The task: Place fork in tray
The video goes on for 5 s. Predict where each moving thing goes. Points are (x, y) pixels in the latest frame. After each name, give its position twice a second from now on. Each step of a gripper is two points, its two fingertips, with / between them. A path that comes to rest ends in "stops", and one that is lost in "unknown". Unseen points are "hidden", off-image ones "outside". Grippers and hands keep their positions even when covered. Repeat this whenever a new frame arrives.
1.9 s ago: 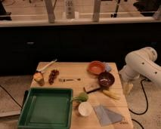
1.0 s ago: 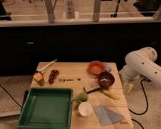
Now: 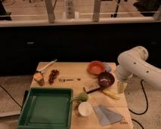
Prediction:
robot's right gripper: (119, 93)/(114, 75) (111, 91)/(106, 73) (102, 89)/(97, 72) (95, 87)/(90, 71) (91, 87)/(87, 71) (88, 86)/(84, 71) (86, 86)/(82, 71) (85, 86)/(81, 71) (83, 86)/(79, 72) (82, 86)/(79, 72) (81, 86)/(78, 73)

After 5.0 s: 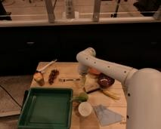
robot's right gripper: (81, 86)/(78, 73) (81, 87)/(78, 74) (80, 88)/(77, 75) (80, 89)/(77, 76) (79, 89)/(76, 77) (79, 90)/(76, 78) (78, 90)/(75, 78) (75, 89)/(70, 76) (71, 89)/(66, 77) (68, 87)/(65, 81) (67, 84)/(67, 83)

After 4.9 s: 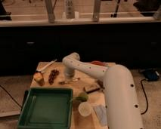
metal fork: (69, 81) (69, 81) (69, 79) (68, 78) (67, 76) (66, 75) (66, 73) (65, 75) (64, 79) (64, 83) (63, 88)
robot's right gripper: (67, 84)/(66, 83) (67, 84)/(66, 83) (67, 83)/(67, 83) (65, 80)/(64, 80) (63, 77)/(63, 77) (63, 75)/(63, 74) (63, 75)/(63, 74) (62, 77)/(62, 76) (61, 80)/(60, 79) (59, 84)/(58, 83) (58, 89)/(57, 88)

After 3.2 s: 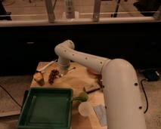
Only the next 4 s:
metal fork: (65, 72) (65, 77) (64, 81) (64, 85) (63, 89) (62, 94) (62, 98) (61, 102) (61, 106)
robot's right gripper: (62, 76)/(62, 75) (62, 78)/(61, 77) (60, 81)/(60, 81) (58, 86)/(57, 85) (57, 91)/(56, 90) (59, 94)/(54, 92) (63, 96)/(50, 90) (63, 97)/(51, 91) (64, 96)/(51, 91)

